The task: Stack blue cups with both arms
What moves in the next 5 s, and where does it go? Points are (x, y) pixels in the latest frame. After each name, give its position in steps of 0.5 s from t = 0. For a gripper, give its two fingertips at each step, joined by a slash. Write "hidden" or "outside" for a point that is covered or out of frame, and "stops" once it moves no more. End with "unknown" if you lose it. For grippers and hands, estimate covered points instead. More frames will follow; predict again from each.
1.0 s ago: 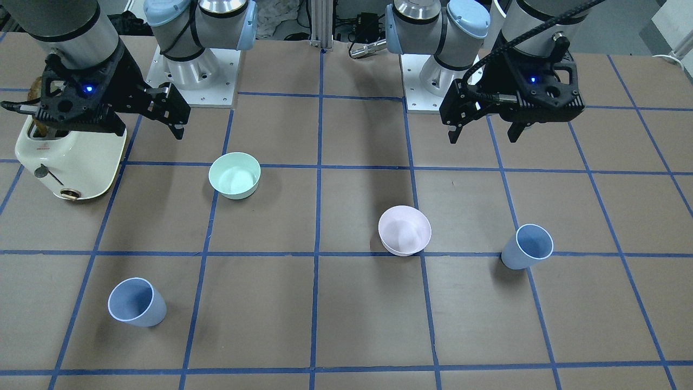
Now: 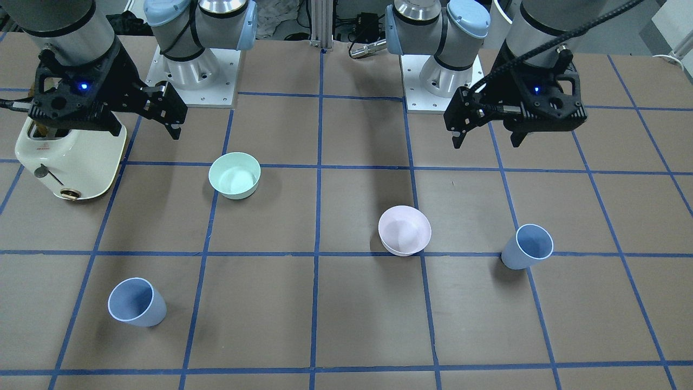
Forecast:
blue cup: (527, 247) (527, 247) (525, 250) (505, 258) (454, 274) (404, 290) (366, 297) (343, 294) (323, 292) stops
blue cup: (136, 302) (136, 302) (136, 302) (136, 302) (136, 302) (136, 302) (134, 301) (127, 299) (138, 294) (232, 275) (267, 271)
robot's left gripper: (511, 146)/(458, 147) (526, 209)/(482, 213) (524, 236)/(488, 241) (508, 242)/(496, 243) (511, 251)/(508, 252) (443, 283)/(440, 284) (320, 278)/(317, 278) (315, 279)/(308, 279) (343, 266)/(299, 271) (414, 199)/(361, 205) (457, 151)/(407, 150)
robot's right gripper: (177, 137)/(123, 134) (169, 154)/(115, 150) (145, 220)/(91, 217) (121, 270)/(69, 270) (123, 292)/(76, 290) (130, 297)/(89, 295) (124, 297)/(105, 296) (110, 296)/(108, 296) (110, 293)/(107, 293) (211, 271)/(208, 270) (294, 247)/(292, 247)

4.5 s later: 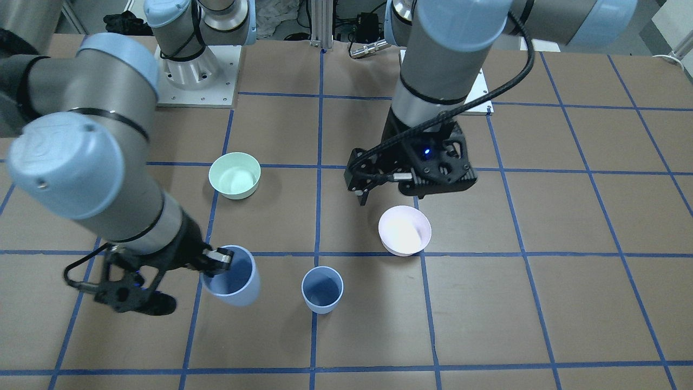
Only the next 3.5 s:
blue cup: (232, 275) (267, 271) (301, 266) (323, 267) (323, 276) (323, 284) stops
robot's left gripper: (414, 199)/(361, 205) (457, 151)/(407, 150) (479, 157)/(427, 153) (481, 177)/(429, 174) stops
robot's right gripper: (211, 271)/(208, 270) (294, 247)/(292, 247) (304, 254)/(301, 254) (303, 260)/(301, 260) (305, 264)/(298, 262) (313, 271)/(269, 260) (259, 255)/(207, 246) (204, 191)/(151, 186)

